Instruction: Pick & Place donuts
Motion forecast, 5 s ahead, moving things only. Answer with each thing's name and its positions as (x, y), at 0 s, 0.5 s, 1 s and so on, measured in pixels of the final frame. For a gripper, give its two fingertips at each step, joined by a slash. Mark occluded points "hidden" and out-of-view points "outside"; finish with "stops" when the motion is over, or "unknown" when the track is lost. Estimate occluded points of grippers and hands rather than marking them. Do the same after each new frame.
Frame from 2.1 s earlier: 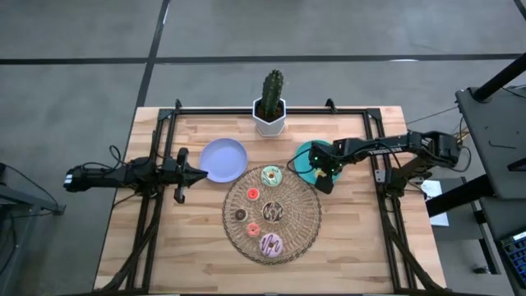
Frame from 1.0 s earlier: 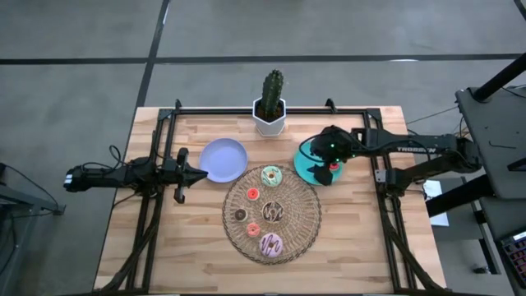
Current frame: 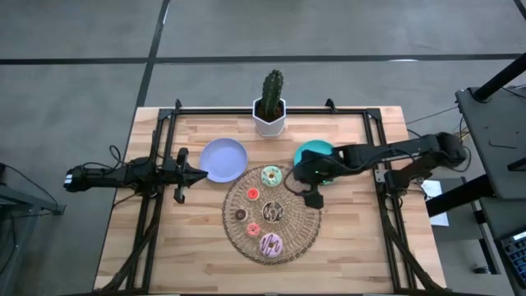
robot's right gripper: (296, 195)/(295, 178) (282, 194)/(280, 178) (271, 190)/(269, 174) (273, 190)/(270, 175) (274, 188)/(271, 174) (275, 188)/(272, 174) (275, 190)/(271, 176) (274, 190)/(270, 177) (273, 191)/(270, 177) (273, 189)/(270, 178) (272, 186)/(271, 179)

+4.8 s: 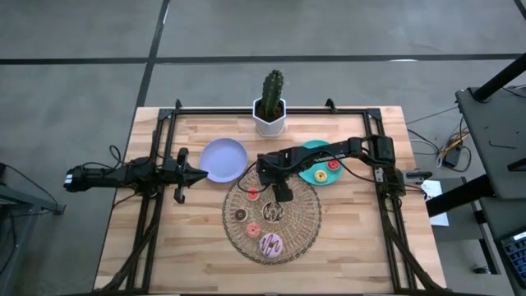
robot's right gripper: (273, 187)/(271, 179) (271, 184)/(270, 178) (255, 168)/(254, 163) (250, 159)/(249, 154) (238, 159)/(237, 154) (235, 161)/(235, 156) (233, 163)/(233, 158) (234, 164)/(233, 159) stops

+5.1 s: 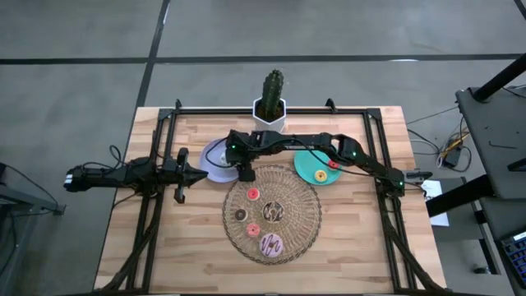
robot's right gripper: (235, 166)/(234, 158) (232, 157)/(231, 148) (235, 158)/(234, 150) (242, 153)/(242, 151) (263, 152)/(263, 152) (280, 161)/(280, 161) (293, 168)/(293, 168) (306, 175)/(306, 175) (313, 175)/(313, 175) (313, 176)/(313, 176) (295, 179)/(295, 179)

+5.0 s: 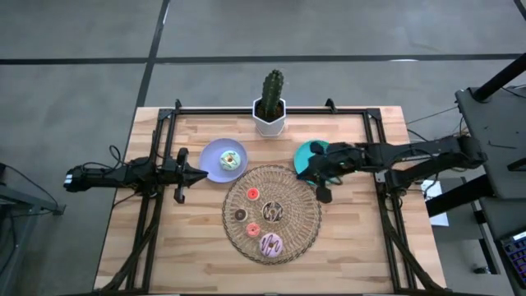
robot's right gripper: (297, 178)/(297, 178) (274, 186)/(274, 186) (260, 188)/(260, 188) (258, 193)/(257, 191) (256, 200)/(254, 189) (253, 203)/(250, 188) (254, 203)/(251, 185) stops

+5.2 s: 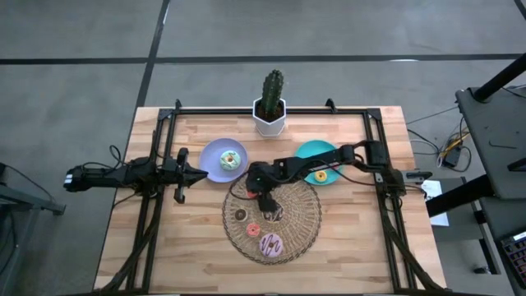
small pink-red frosted donut: (252, 192) (257, 178) (275, 167) (298, 152) (309, 148) (315, 148) (319, 149) (323, 151) stops
robot's right gripper: (253, 198)/(251, 188) (255, 185)/(254, 175) (274, 175)/(274, 165) (297, 157)/(299, 149) (307, 152)/(311, 145) (312, 152)/(318, 146) (313, 155)/(319, 150) (320, 157)/(326, 152) stops

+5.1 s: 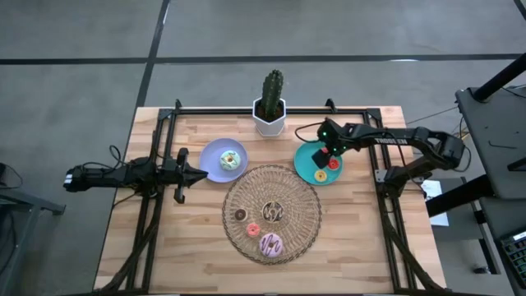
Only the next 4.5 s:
robot's right gripper: (318, 157)/(327, 149) (314, 149)/(321, 140) (315, 158)/(318, 148) (315, 168)/(317, 158) (318, 172)/(320, 161) (331, 170)/(331, 165) (332, 168)/(332, 168) (333, 169)/(333, 169) stops

